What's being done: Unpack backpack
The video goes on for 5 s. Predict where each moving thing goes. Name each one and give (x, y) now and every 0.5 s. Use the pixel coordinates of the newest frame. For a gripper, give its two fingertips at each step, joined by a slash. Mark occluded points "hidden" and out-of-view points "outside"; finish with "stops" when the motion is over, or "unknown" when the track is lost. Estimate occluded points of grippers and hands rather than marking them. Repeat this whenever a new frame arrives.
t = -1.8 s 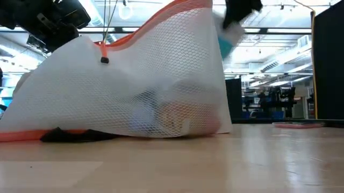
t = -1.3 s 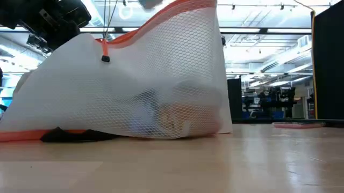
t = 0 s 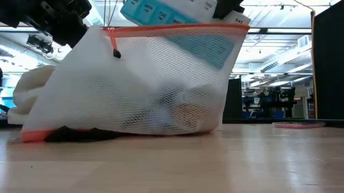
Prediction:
white mesh pouch with orange trim: (139, 82) (145, 81) (152, 79) (158, 79) (163, 81) (165, 81) (166, 83) (164, 81) (159, 73) (154, 70) (148, 70)
blue and white weekly pill organizer: (185, 24) (182, 33) (178, 43) (175, 49) (176, 52) (176, 54) (176, 54) (178, 52) (187, 51) (184, 57) (173, 68)
beige and black backpack: (89, 102) (89, 102) (89, 102) (89, 102) (89, 102) (89, 102) (89, 102) (87, 102) (85, 102) (83, 102) (82, 102)
left gripper: (90, 48)/(87, 50) (100, 31)/(92, 42) (110, 13)/(98, 34) (118, 4)/(98, 27) (123, 6)/(90, 21) (128, 20)/(86, 27) (139, 37)/(101, 42) (146, 37)/(125, 45) (134, 23)/(122, 27) (126, 18)/(119, 20) (120, 19)/(116, 20)
right gripper: (215, 19)/(223, 20) (210, 28)/(217, 29) (205, 38)/(212, 39) (200, 46)/(208, 46) (198, 51)/(205, 51) (197, 53)/(205, 53) (197, 53)/(204, 53) (201, 51)/(210, 50) (216, 48)/(226, 46) (217, 40)/(221, 36) (209, 28)/(203, 23)

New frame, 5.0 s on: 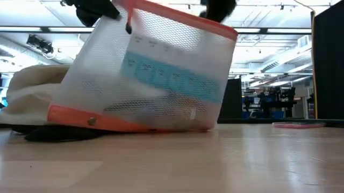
white mesh pouch with orange trim: (148, 70) (150, 73) (150, 76) (143, 77) (149, 77) (149, 77) (148, 76) (145, 75) (147, 74) (157, 82) (159, 83)
blue and white weekly pill organizer: (173, 68) (176, 70) (177, 70) (173, 68) (178, 71) (177, 72) (175, 73) (172, 73) (170, 82) (172, 100) (172, 100)
left gripper: (120, 19)/(116, 20) (123, 22)/(118, 24) (125, 24)/(120, 26) (124, 24)/(119, 25) (124, 25)/(119, 26) (124, 25)/(120, 26) (121, 27)/(118, 28) (107, 33)/(109, 31) (98, 31)/(107, 21) (105, 5)/(98, 13) (141, 15)/(109, 24)
right gripper: (209, 28)/(203, 23) outside (134, 39)/(125, 16) (128, 40)/(117, 25) (119, 28)/(116, 19) (119, 43)/(112, 29) (131, 47)/(127, 37) (159, 28)/(156, 24) (184, 25)/(182, 21) (174, 31)/(171, 27) (170, 31)/(167, 26)

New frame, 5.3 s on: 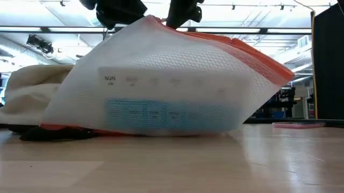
white mesh pouch with orange trim: (159, 82) (159, 83) (160, 84) (151, 81) (140, 77) (138, 75) (140, 75) stops
blue and white weekly pill organizer: (172, 100) (172, 100) (173, 100) (165, 91) (154, 79) (152, 75) (153, 75) (153, 78) stops
left gripper: (146, 17)/(112, 29) (150, 20)/(119, 36) (159, 35)/(149, 38) (139, 30)/(135, 31) (113, 20)/(109, 22) (110, 15)/(106, 17) (112, 13)/(109, 15) stops
right gripper: (169, 30)/(166, 25) (169, 30)/(166, 25) (167, 31)/(164, 24) (183, 28)/(180, 23) (204, 23)/(201, 21) (188, 9)/(158, 6) (142, 14)/(127, 7) (129, 28)/(126, 24) (128, 28)/(124, 24) (132, 27)/(128, 23) (144, 24)/(140, 21)

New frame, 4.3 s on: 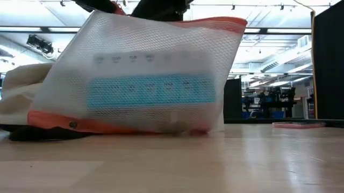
white mesh pouch with orange trim: (142, 76) (141, 76) (141, 76) (141, 75) (140, 72) (140, 70) (139, 72) (137, 74) (130, 77) (128, 80) (127, 71)
blue and white weekly pill organizer: (152, 79) (151, 80) (151, 81) (150, 80) (148, 79) (147, 78) (146, 79) (144, 79) (144, 73) (139, 70) (130, 56)
left gripper: (116, 13)/(112, 15) (114, 13)/(111, 15) (113, 14)/(110, 16) (113, 12)/(110, 14) (116, 8)/(113, 10) (118, 3)/(115, 5) (117, 7)/(114, 9) (108, 8)/(105, 10) (93, 12)/(94, 12) (79, 23)/(81, 21) (86, 12)/(89, 10)
right gripper: (127, 28)/(124, 24) (139, 25)/(136, 22) (151, 23)/(148, 19) (155, 25)/(152, 21) (148, 34)/(145, 30) (141, 43)/(138, 39) (156, 45)/(153, 42) (179, 37)/(176, 34) (204, 25)/(201, 22) (242, 24)/(239, 22) (250, 24)/(247, 22)

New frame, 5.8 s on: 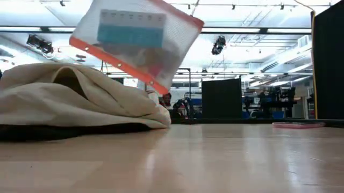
white mesh pouch with orange trim: (140, 36) (151, 71) (155, 95) (153, 99) (152, 101) (151, 104) (157, 106) (155, 79) (148, 54) (140, 48) (124, 51)
blue and white weekly pill organizer: (131, 28) (152, 73) (162, 104) (161, 107) (161, 108) (161, 109) (165, 109) (161, 74) (153, 44) (144, 38) (128, 46)
beige and black backpack: (72, 102) (71, 103) (71, 103) (71, 103) (71, 106) (70, 111) (70, 111) (79, 92) (94, 78) (114, 71) (115, 71)
left gripper: outside outside (66, 31)/(80, 30) (48, 46)/(68, 47) (33, 66)/(56, 66) (19, 87)/(45, 85) (21, 91)/(32, 90) (62, 33)/(67, 32) outside outside outside
right gripper: outside outside (260, 72)/(256, 70) (213, 78)/(206, 75) (183, 90)/(181, 87) (174, 104)/(184, 101) (174, 111)/(181, 108) (184, 62)/(188, 60) (176, 21)/(182, 21) (157, 12)/(163, 13) (143, 40)/(149, 42)

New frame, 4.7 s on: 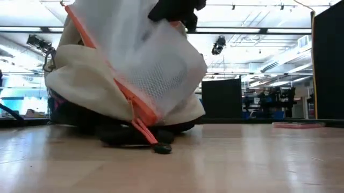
white mesh pouch with orange trim: (137, 54) (115, 50) (106, 55) (113, 56) (134, 59) (137, 59) (135, 54) (134, 39) (130, 45) (124, 54) (125, 54)
blue and white weekly pill organizer: (140, 43) (120, 48) (111, 55) (110, 55) hidden hidden hidden hidden hidden hidden hidden
beige and black backpack: (123, 70) (109, 72) (117, 75) (124, 76) (136, 77) (137, 76) (134, 74) (131, 68) (126, 72) (124, 82) (124, 82)
right gripper: (149, 19)/(155, 20) (139, 54)/(145, 56) (167, 66)/(174, 67) (165, 42)/(165, 37) (160, 52)/(164, 52) (158, 54)/(163, 55) (156, 50)/(162, 51) (157, 29)/(163, 31) (191, 38)/(197, 39) (268, 83)/(273, 80) (291, 128)/(302, 124)

